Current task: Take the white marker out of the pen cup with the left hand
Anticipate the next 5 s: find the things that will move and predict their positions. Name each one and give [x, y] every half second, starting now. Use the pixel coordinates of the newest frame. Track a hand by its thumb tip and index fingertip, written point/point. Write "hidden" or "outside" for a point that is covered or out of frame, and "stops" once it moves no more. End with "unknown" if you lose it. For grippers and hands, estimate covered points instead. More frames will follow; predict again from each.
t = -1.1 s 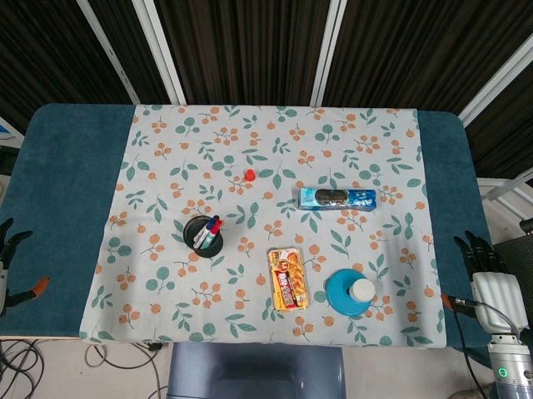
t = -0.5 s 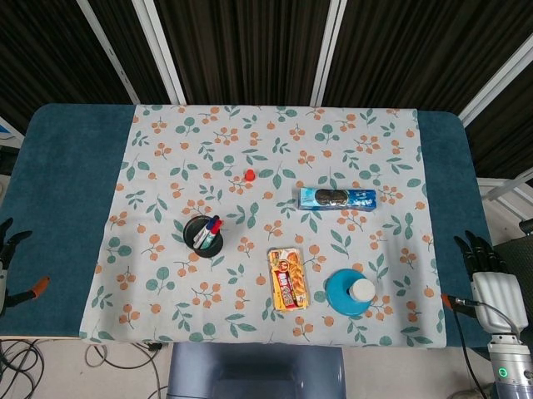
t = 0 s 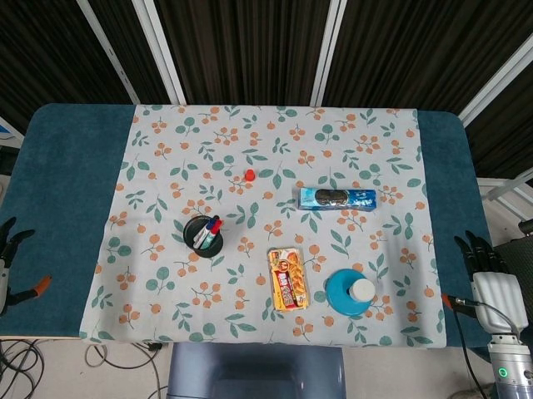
left robot hand: [50, 277]/[35, 231] [69, 262]/[63, 216] [124, 241]/[125, 205] [171, 233]/[174, 206] [193, 232]/[196, 210] [198, 234]/[202, 218] [203, 236]/[206, 220] [206, 236]/[209, 223] [206, 236]/[210, 223] [206, 235]/[209, 223] [197, 228]/[198, 216]

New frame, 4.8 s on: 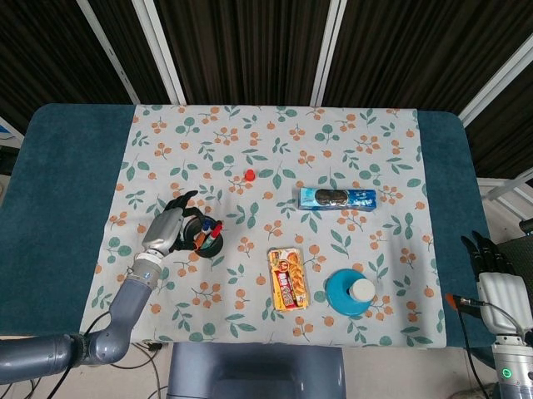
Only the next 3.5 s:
white marker with blue cap: [203, 232] [188, 218] [147, 210] [148, 231] [156, 243] [175, 235] stops
left robot hand: [203, 234]/[205, 221] [187, 219]/[188, 209] [144, 214]/[142, 201] [145, 232]/[143, 219] [153, 242]/[151, 229] [169, 242]/[165, 210] [146, 222]/[135, 173] [77, 253]/[61, 202]

